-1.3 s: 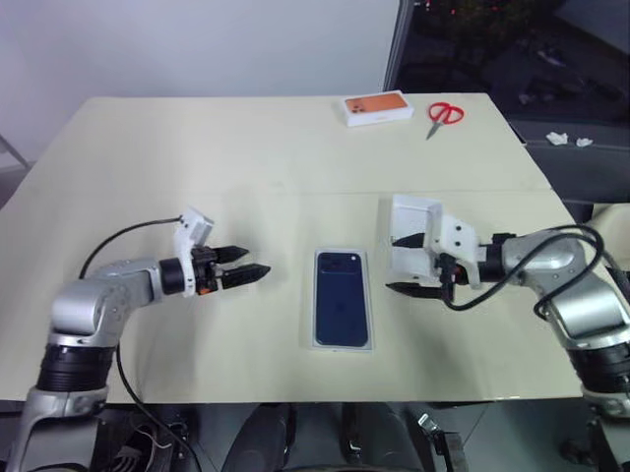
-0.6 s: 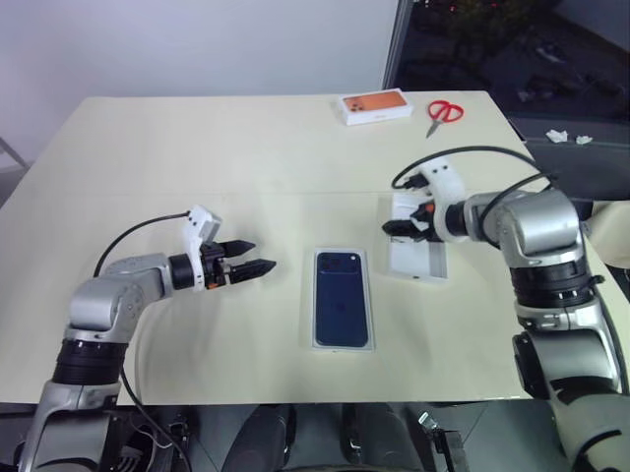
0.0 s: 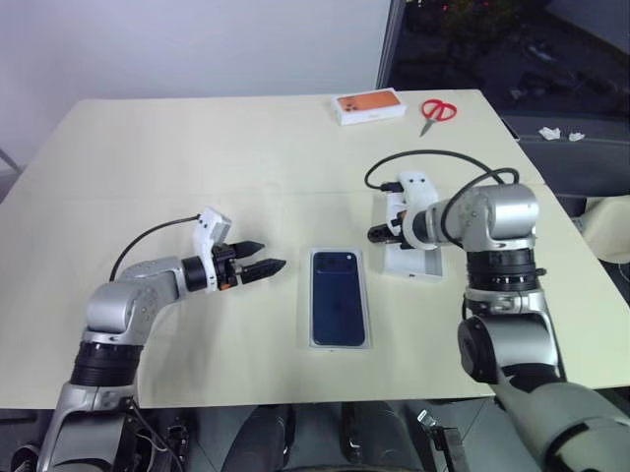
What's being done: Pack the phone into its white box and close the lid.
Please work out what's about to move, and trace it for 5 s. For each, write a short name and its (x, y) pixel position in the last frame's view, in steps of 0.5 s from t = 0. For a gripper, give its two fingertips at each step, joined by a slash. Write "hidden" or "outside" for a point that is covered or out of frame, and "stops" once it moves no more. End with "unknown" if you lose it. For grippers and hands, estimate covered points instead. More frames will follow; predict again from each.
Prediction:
white phone box lid: (414, 237) (413, 236) (396, 222) (331, 181) (313, 207) (310, 241) (307, 274) (314, 285) (323, 290) (329, 290) (331, 290)
left gripper: (286, 263)/(265, 246) (289, 262)/(267, 247) (287, 260)/(265, 245) (279, 250)/(258, 237) (278, 245)/(261, 236) (286, 257)/(276, 251) (295, 270)/(290, 267) (299, 272)/(295, 270) (301, 270)/(297, 268) (288, 269)/(285, 268) (314, 274)/(310, 272)
right gripper: (368, 237)/(372, 231) (374, 231)/(378, 226) (371, 227)/(374, 224) (323, 184)/(327, 186) (306, 205)/(310, 207) (302, 231)/(306, 233) (297, 258)/(301, 260) (317, 266)/(324, 257) (352, 260)/(364, 233) (366, 250)/(368, 248) (372, 269)/(374, 267)

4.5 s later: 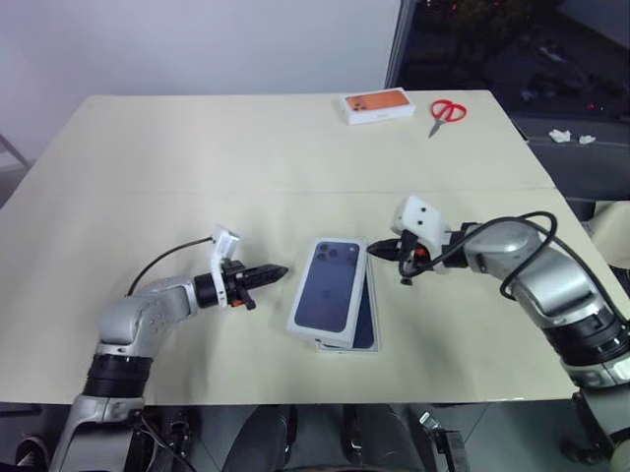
white phone box lid: (329, 290) (331, 290) (334, 290) (345, 286) (349, 286) (349, 286) (348, 290) (348, 298) (348, 306) stops
left gripper: (288, 269)/(285, 268) (314, 274)/(310, 272) (285, 272)/(282, 270) (314, 285)/(311, 283) (318, 289)/(315, 287) (318, 286)/(315, 284) (316, 290)/(313, 288) (316, 300)/(313, 298) (316, 310)/(313, 308) (336, 271)/(333, 269) (329, 290)/(326, 288)
right gripper: (366, 250)/(368, 248) (372, 269)/(374, 267) (372, 271)/(374, 269) (373, 270)/(375, 268) (371, 275)/(373, 273) (386, 271)/(388, 269) (376, 277)/(378, 275) (377, 294)/(379, 291) (378, 310)/(380, 307) (366, 273)/(368, 271) (359, 287)/(361, 285)

